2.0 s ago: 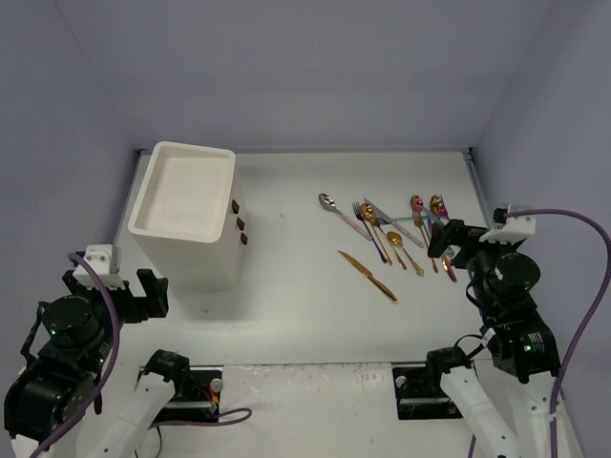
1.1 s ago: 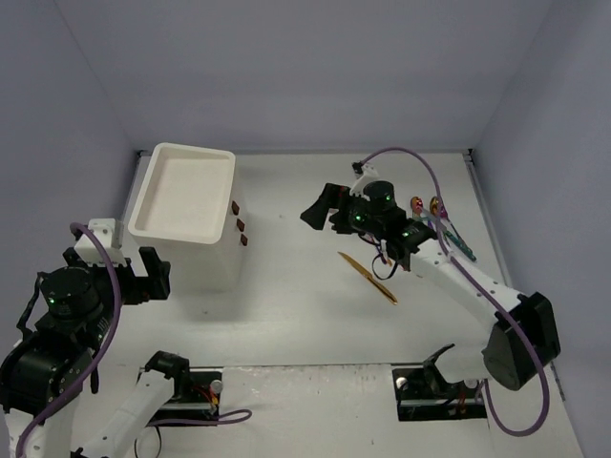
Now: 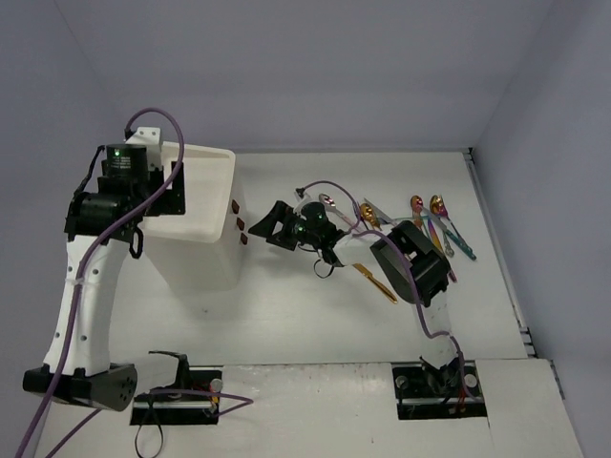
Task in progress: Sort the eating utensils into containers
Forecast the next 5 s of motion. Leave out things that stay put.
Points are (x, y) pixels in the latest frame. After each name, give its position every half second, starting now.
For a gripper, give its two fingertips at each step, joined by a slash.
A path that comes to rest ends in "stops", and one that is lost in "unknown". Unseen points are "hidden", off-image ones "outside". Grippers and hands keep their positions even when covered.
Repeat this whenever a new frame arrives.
white drawer with brown handle: (221, 239) (221, 239) (220, 239) (219, 239) (218, 239) (217, 239) (217, 239) (227, 239) (246, 241) (256, 241) (256, 241)
robot's left gripper: (136, 199)/(176, 199) (130, 190)/(164, 189) (143, 191)/(156, 191) (143, 190)/(148, 190) (143, 190)/(148, 190) (141, 190)/(146, 190) (141, 190)/(146, 190) (144, 191)/(149, 190) (144, 191)/(149, 190) (134, 191)/(156, 188) (98, 189)/(136, 183)
robot's right gripper: (252, 232)/(267, 239) (249, 235)/(263, 243) (243, 235)/(255, 242) (241, 235)/(249, 241) (240, 241)/(244, 247) (239, 240)/(242, 246) (239, 242)/(239, 242) (250, 243)/(250, 243) (277, 245)/(277, 245) (281, 236)/(289, 242) (328, 205)/(351, 201)

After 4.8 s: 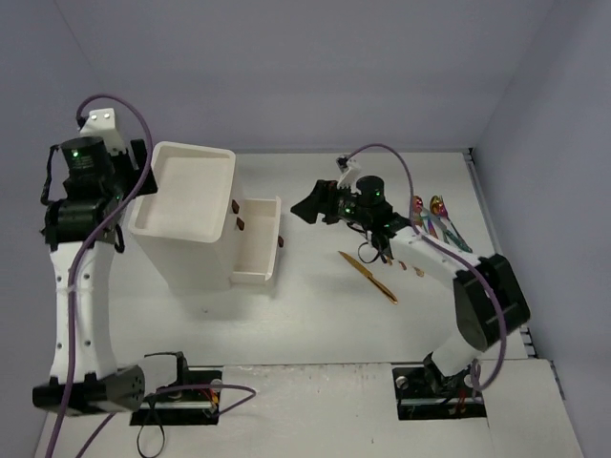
gold knife: (368, 277) (368, 277) (368, 277) (368, 277) (360, 273) (328, 254) (330, 255) (323, 256) (308, 250) (260, 229) (251, 239)
robot's left gripper: (115, 178)/(147, 173) (113, 245)/(151, 243) (123, 273)/(158, 273) (123, 273)/(159, 273) (122, 273)/(158, 272) (121, 273)/(157, 271) (122, 273)/(157, 271) (124, 272)/(159, 270) (123, 269)/(159, 267) stops
robot's right gripper: (294, 209)/(311, 207) (369, 222)/(396, 219) (364, 265)/(389, 263) (361, 283)/(385, 280) (357, 273)/(360, 272) (326, 256)/(335, 255) (325, 262)/(335, 259) (326, 259)/(326, 259) (306, 228)/(307, 228) (259, 234)/(260, 234) (250, 228)/(265, 231)

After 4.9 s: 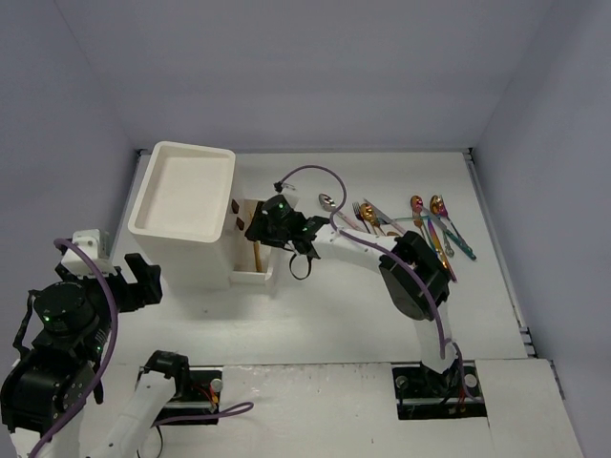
gold knife: (255, 238) (242, 243) stops
pink-handled knife: (394, 223) hidden (394, 223) (394, 223) (394, 223) (394, 223) (390, 208) (329, 205) (269, 223) (245, 236) (240, 239)
small ornate gold spoon: (405, 253) (405, 253) (405, 253) (405, 253) (405, 253) (405, 252) (392, 257) (388, 259) hidden (388, 259) (388, 259)
robot's left gripper: (124, 266)/(159, 262) (126, 266)/(161, 263) (137, 264)/(171, 264) (140, 268)/(173, 268) (141, 269)/(174, 269) (144, 271)/(177, 271) (144, 271)/(177, 272) (138, 269)/(171, 268) (135, 268)/(169, 267) (141, 268)/(174, 268) (151, 262)/(184, 266)
robot's right gripper: (250, 234)/(261, 237) (304, 198)/(323, 199) (399, 217)/(419, 217) (390, 233)/(408, 231) (390, 223)/(406, 221) (392, 226)/(395, 226) (393, 218)/(394, 218) (334, 197)/(336, 197) (260, 227)/(261, 228) (269, 218)/(284, 221) (415, 198)/(433, 206)

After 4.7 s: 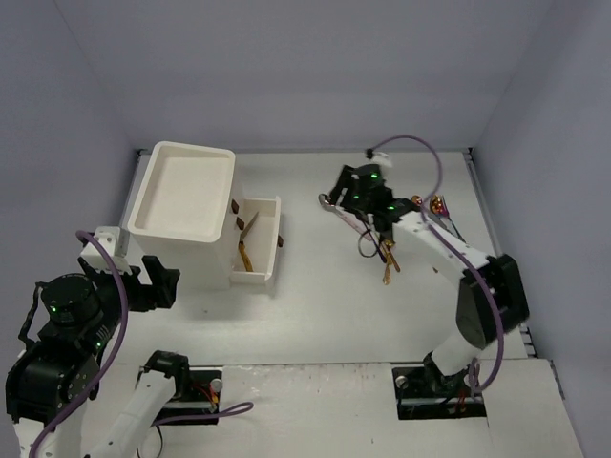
iridescent knife: hidden hidden (442, 250) (441, 249) (426, 246) (412, 245) (409, 247) (411, 251) (414, 251) (417, 250) (419, 251)
copper fork: (426, 241) (426, 241) (426, 241) (421, 241) (414, 239) (403, 236) stops
robot's left gripper: (146, 265)/(179, 266) (162, 261)/(193, 267) (193, 267)/(218, 275) (194, 264)/(219, 273) (195, 264)/(220, 272) (196, 265)/(221, 272) (197, 266)/(222, 273) (197, 268)/(221, 274) stops
robot's right gripper: (331, 196)/(349, 201) (436, 212)/(454, 220) (436, 249)/(454, 255) (434, 254)/(449, 260) (427, 253)/(433, 255) (404, 254)/(410, 256) (408, 257)/(411, 258) (402, 269)/(412, 273) (410, 268)/(417, 271) (413, 261)/(421, 264) (418, 255)/(421, 256)

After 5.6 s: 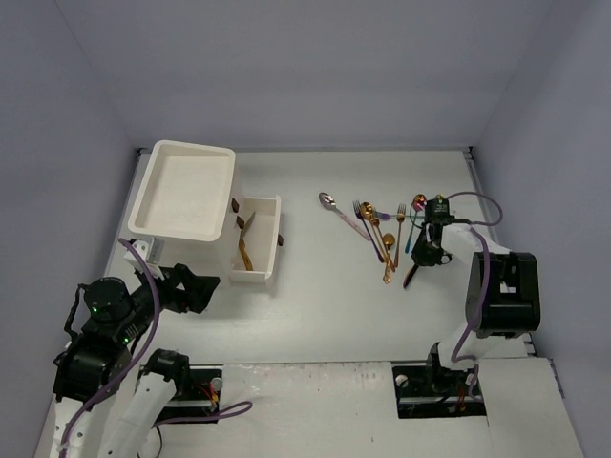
iridescent knife: (421, 257) (345, 233) (277, 219) (254, 232) stops
green-handled knife: (449, 234) (449, 234) (449, 235) (449, 235) (449, 235) hidden (449, 235) (447, 236) (435, 240) (425, 243) (425, 243)
robot's left gripper: (193, 270)/(218, 275) (179, 267)/(206, 271) (163, 272)/(192, 274) (160, 276)/(190, 277) (161, 275)/(191, 276) (162, 274)/(192, 276) (166, 273)/(196, 279) (170, 275)/(199, 282) stops
robot's right gripper: (418, 264)/(419, 265) (366, 239)/(368, 239) (269, 223)/(271, 223) (250, 227)/(263, 227) (340, 198)/(358, 199) (425, 206)/(446, 211) (443, 230)/(466, 237) (433, 234)/(456, 238) (423, 239)/(435, 242) (412, 246)/(428, 251) (414, 260)/(427, 264)

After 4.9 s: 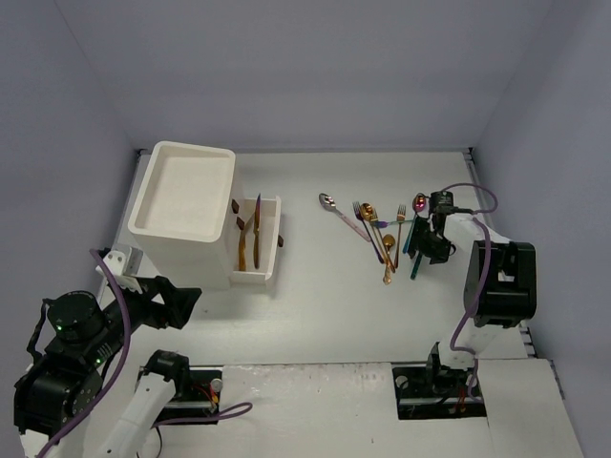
iridescent knife: (257, 230) (257, 230) (257, 230) (257, 230) (257, 230) (257, 230) (258, 230) (259, 230) (259, 232) (262, 244) (262, 244)
green-handled knife: (425, 243) (425, 243) (398, 226) (303, 203) (255, 225) (252, 228) (248, 236) stops
robot's left gripper: (173, 278)/(201, 285) (173, 278)/(201, 285) (169, 277)/(198, 282) (159, 273)/(189, 276) (156, 278)/(186, 280) (157, 278)/(187, 280) (157, 278)/(187, 280) (158, 279)/(187, 280) (158, 279)/(188, 280) (157, 273)/(187, 274) (136, 207)/(172, 207)
robot's right gripper: (413, 259)/(428, 263) (418, 258)/(425, 260) (417, 251)/(418, 252) (299, 217)/(301, 217) (257, 236)/(258, 236) (253, 240)/(257, 240) (259, 232)/(274, 230) (262, 212)/(270, 211) (255, 221)/(255, 221) (249, 226)/(263, 225) (300, 205)/(316, 205)

